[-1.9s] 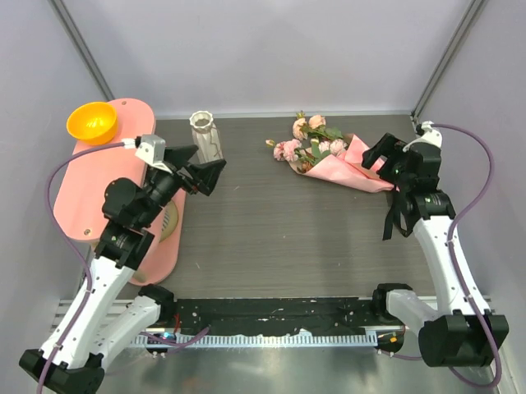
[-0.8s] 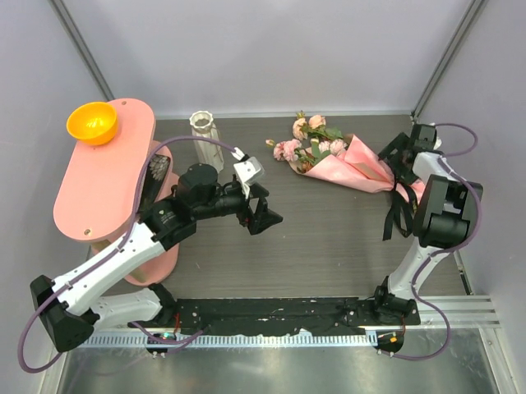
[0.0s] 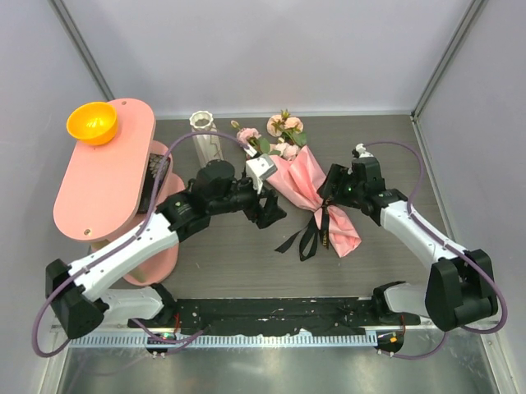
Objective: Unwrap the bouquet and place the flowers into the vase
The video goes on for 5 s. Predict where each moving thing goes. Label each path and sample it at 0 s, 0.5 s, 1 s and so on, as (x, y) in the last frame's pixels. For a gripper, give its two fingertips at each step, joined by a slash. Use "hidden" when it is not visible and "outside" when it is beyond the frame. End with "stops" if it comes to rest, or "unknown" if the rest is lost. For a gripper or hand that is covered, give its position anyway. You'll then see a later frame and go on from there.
black ribbon: (308, 232) (308, 232) (308, 232) (307, 231) (311, 225) (317, 219) (317, 222) (325, 222) (337, 222) (344, 222) (345, 222)
robot's left gripper: (272, 195)/(286, 213) (303, 191)/(312, 197) (308, 194)/(312, 196) (303, 201)/(306, 201) (303, 202)/(305, 203) (303, 202)/(305, 203) (303, 202)/(305, 203) (302, 201)/(309, 203) (288, 171)/(298, 173) (292, 183)/(302, 183) (291, 194)/(299, 194)
robot's right gripper: (319, 192)/(340, 198) (318, 209)/(326, 210) (324, 215)/(333, 216) (328, 211)/(329, 211) (316, 193)/(316, 193) (397, 170)/(397, 170) (423, 153)/(423, 153) (418, 145)/(438, 159) (326, 202)/(334, 204) (299, 229)/(308, 232) (299, 227)/(302, 228)

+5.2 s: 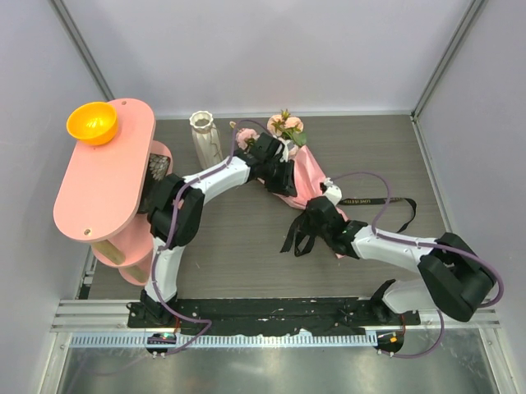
black ribbon: (345, 222) (341, 220) (331, 230) (329, 229) (324, 229) (319, 229) stops
robot's left gripper: (289, 195)/(296, 195) (285, 199)/(292, 199) (285, 199)/(292, 200) (285, 199)/(292, 200) (283, 198)/(295, 199) (292, 196)/(305, 204) (291, 215)/(304, 229) (284, 218)/(293, 229) (285, 220)/(285, 220) (287, 203)/(301, 219) (291, 211)/(292, 212)
robot's right gripper: (297, 221)/(297, 221) (272, 223)/(272, 223) (247, 284)/(247, 284) (247, 274)/(247, 273) (273, 234)/(292, 222) (326, 197)/(345, 207) (321, 200)/(329, 204) (324, 201)/(329, 205) (328, 199)/(328, 199) stops

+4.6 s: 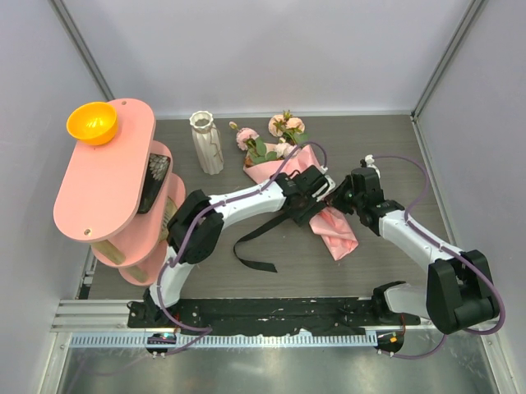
black ribbon: (319, 229) (320, 227) (323, 225) (325, 226) (327, 227) (328, 227) (328, 227) (328, 227) (328, 226) (330, 225) (329, 222)
robot's left gripper: (288, 205)/(301, 220) (289, 212)/(289, 212) (281, 204)/(281, 205) (277, 202)/(288, 212) (304, 195)/(308, 197) (309, 196)/(312, 197) (303, 201)/(306, 201) stops
robot's right gripper: (327, 198)/(327, 199) (337, 198)/(337, 198) (359, 204)/(360, 204) (366, 201)/(373, 205) (331, 196)/(333, 196) (327, 213)/(328, 213) (327, 207)/(329, 208) (326, 206)/(330, 209) (323, 206)/(327, 210) (320, 192)/(322, 195) (324, 192)/(324, 192)

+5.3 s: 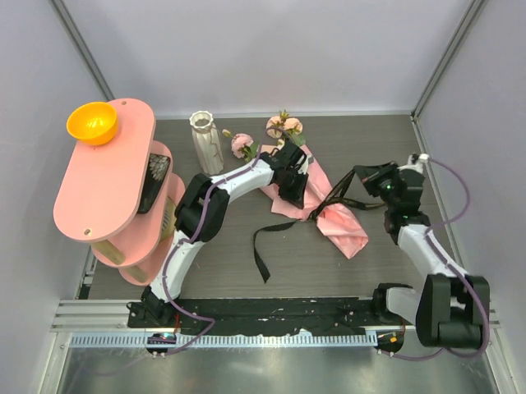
pink wrapping paper: (314, 199) (315, 200) (315, 201) (315, 201) (314, 200) (320, 197) (327, 194) (332, 195) (336, 197) (329, 201) (312, 215)
black ribbon: (325, 215) (367, 181) (410, 146) (454, 165) (416, 217) (418, 225) (420, 228) (422, 230) (424, 233) (426, 237) (426, 237)
robot's left gripper: (300, 206)/(302, 207) (299, 207)/(301, 207) (298, 207)/(301, 208) (296, 208)/(300, 209) (300, 194)/(310, 196) (301, 186)/(315, 191) (299, 176)/(313, 183) (305, 184)/(321, 197) (308, 188)/(323, 203) (290, 167)/(307, 182) (277, 145)/(297, 156)
robot's right gripper: (356, 168)/(356, 168) (401, 142)/(401, 142) (485, 49)/(486, 49) outside (454, 168)/(454, 169) (436, 203)/(447, 218) (377, 199)/(389, 207) (347, 190)/(369, 199) (337, 186)/(348, 193) (285, 215)/(295, 215) (282, 230)/(299, 230)

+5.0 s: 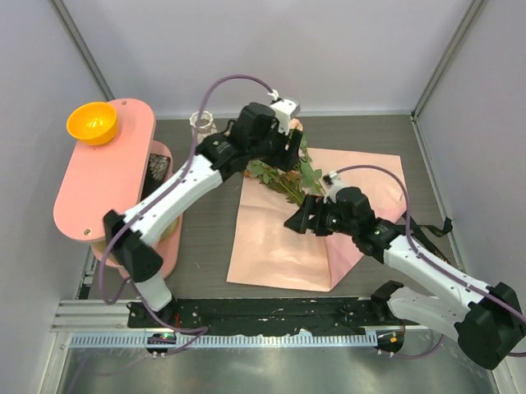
pink wrapping paper: (311, 217) (311, 218) (317, 220) (325, 222) stops
peach rose stem: (310, 172) (310, 172) (310, 172) (310, 172) (310, 172) (310, 172) (311, 172) (322, 166) (345, 135) (323, 135) (315, 133)
robot's left gripper: (279, 150)/(298, 159) (292, 188)/(301, 191) (292, 188)/(302, 191) (289, 177)/(305, 182) (288, 167)/(305, 174) (289, 169)/(307, 177) (288, 169)/(307, 177) (288, 169)/(307, 177) (303, 171)/(318, 174) (316, 160)/(323, 160) (325, 153)/(328, 153)
robot's right gripper: (287, 223)/(305, 224) (318, 186)/(327, 189) (369, 223)/(378, 229) (341, 208)/(355, 214) (327, 191)/(331, 191) (327, 190)/(334, 189) (325, 196)/(330, 195) (328, 181)/(328, 180) (332, 189)/(332, 189) (321, 192)/(321, 191) (317, 195)/(317, 194)

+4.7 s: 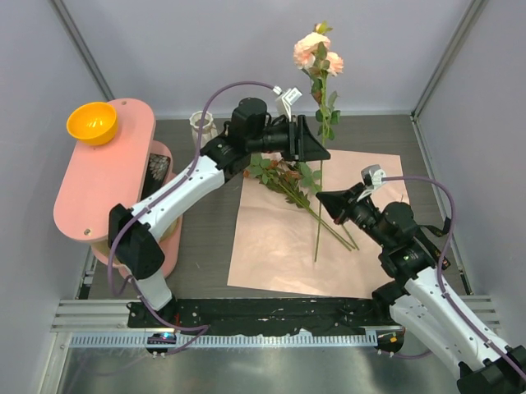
peach rose stem: (321, 134) (309, 131) (205, 27) (188, 25) (173, 25) (185, 60) (195, 77) (212, 78) (214, 76) stops
robot's left gripper: (323, 154)/(330, 155) (319, 151)/(319, 151) (213, 52)/(214, 52) (154, 13)/(156, 12) (171, 43)/(172, 43) (192, 83)/(193, 83) (181, 92)/(205, 87) (196, 108)/(223, 104) (271, 162)/(285, 162) (272, 173)/(285, 174) (273, 171)/(286, 172)
robot's right gripper: (318, 193)/(319, 193) (316, 195)/(327, 189) (340, 188)/(364, 189) (340, 189)/(363, 190) (340, 189)/(363, 190) (339, 189)/(362, 190) (339, 190)/(362, 191) (324, 193)/(347, 193) (316, 196)/(335, 194) (318, 199)/(330, 197) (325, 196)/(327, 195)

